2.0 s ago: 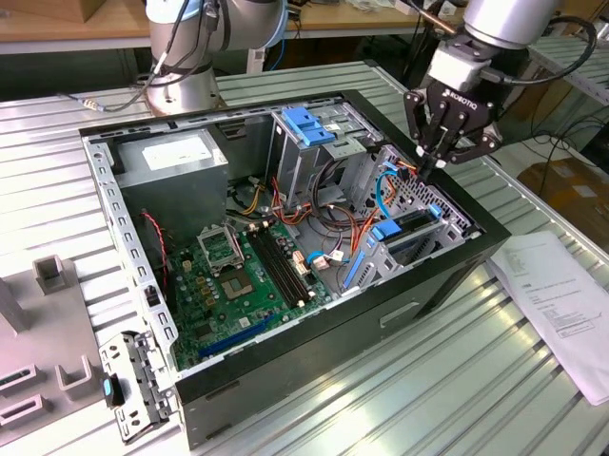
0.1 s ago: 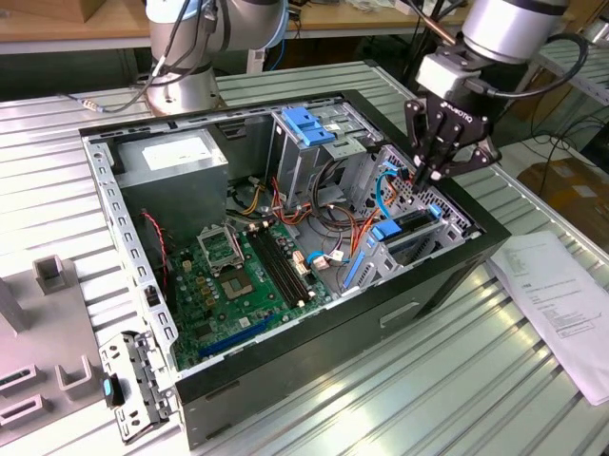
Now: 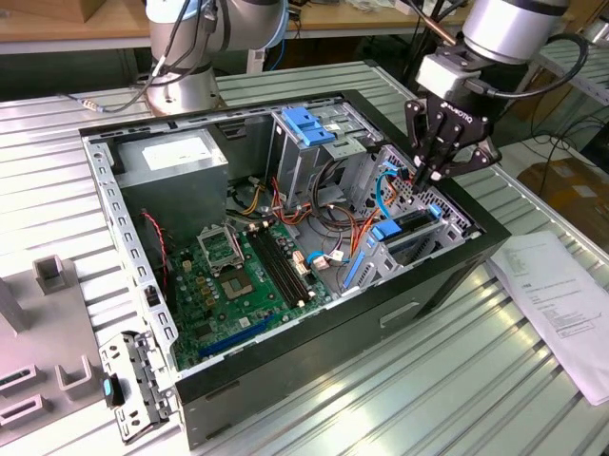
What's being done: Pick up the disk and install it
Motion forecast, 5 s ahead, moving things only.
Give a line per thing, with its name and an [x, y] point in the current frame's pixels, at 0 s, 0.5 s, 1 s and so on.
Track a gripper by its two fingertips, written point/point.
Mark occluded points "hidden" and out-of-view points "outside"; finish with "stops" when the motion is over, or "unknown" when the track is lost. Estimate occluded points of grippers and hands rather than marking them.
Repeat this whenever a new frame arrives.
gripper: [421, 182]/[424, 185] [422, 184]/[426, 187] [425, 189]/[429, 192] [424, 191]/[428, 194] [425, 194]/[428, 198] [424, 198]/[428, 202] [422, 200]/[426, 203] stops

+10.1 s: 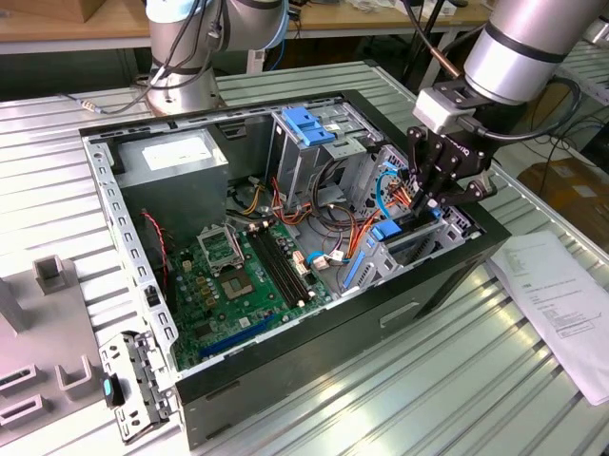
gripper: [417, 205]/[420, 209] [417, 205]/[420, 209] [416, 202]/[423, 210] [419, 199]/[425, 206] [422, 202]/[422, 202] [422, 202]/[422, 202] [422, 202]/[422, 202] [422, 202]/[422, 202] [425, 196]/[425, 196] [425, 192]/[426, 192] [428, 184]/[429, 185]

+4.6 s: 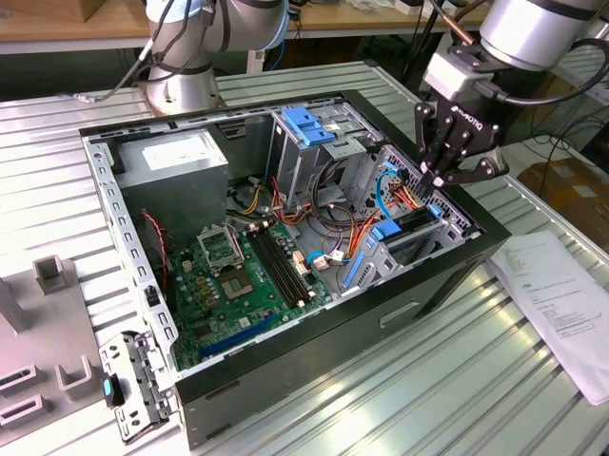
gripper: [427, 189]/[427, 190] [427, 184]/[428, 184] [420, 182]/[421, 182] [412, 174]/[412, 175] [406, 168]/[407, 168] [405, 167]/[408, 169] [403, 165]/[410, 171] [402, 163]/[410, 170] [403, 166]/[410, 172] stops

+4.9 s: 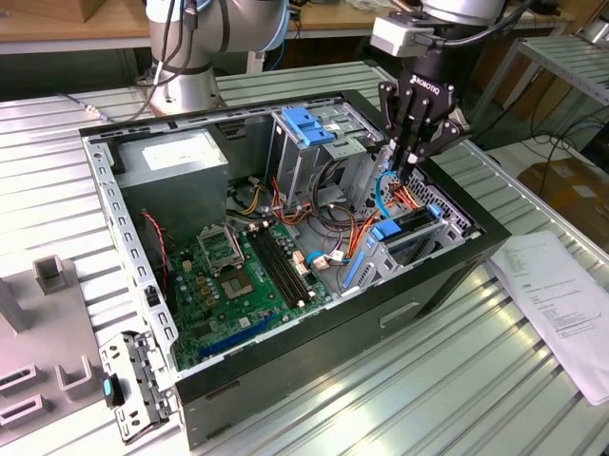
gripper: [399, 168]/[407, 174] [403, 173]/[403, 173] [402, 174]/[405, 176] [400, 174]/[408, 180] [399, 179]/[407, 185] [401, 184]/[404, 187] [406, 191]/[410, 193] [409, 194]/[412, 197] [412, 200]/[415, 202] stops

